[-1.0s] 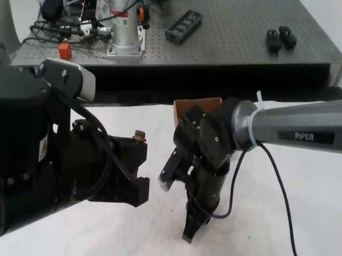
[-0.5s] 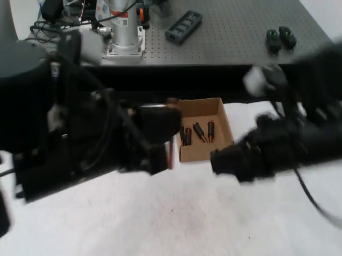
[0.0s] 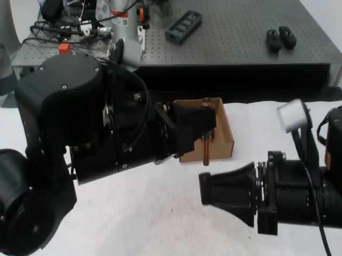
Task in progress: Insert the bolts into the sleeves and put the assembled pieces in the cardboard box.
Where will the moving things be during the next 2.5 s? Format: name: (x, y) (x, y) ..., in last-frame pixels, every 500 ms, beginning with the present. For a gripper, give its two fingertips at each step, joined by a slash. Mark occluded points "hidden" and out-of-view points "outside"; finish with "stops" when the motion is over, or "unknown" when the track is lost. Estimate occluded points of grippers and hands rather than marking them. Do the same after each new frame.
copper-colored bolt: (207, 131) (207, 130) (230, 122) (222, 124) (214, 127) (206, 130)
black sleeve: (205, 189) (207, 162) (229, 116) (221, 119) (213, 123) (205, 127)
left gripper: (215, 119)/(212, 114) (216, 118)/(213, 114) (219, 133)/(211, 127) (167, 169)/(160, 163) (116, 204)/(110, 199) (65, 239)/(60, 235)
right gripper: (205, 194)/(204, 183) (205, 167)/(205, 158) (227, 121)/(227, 113) (237, 133)/(236, 121) (247, 145)/(245, 129) (257, 157)/(253, 137)

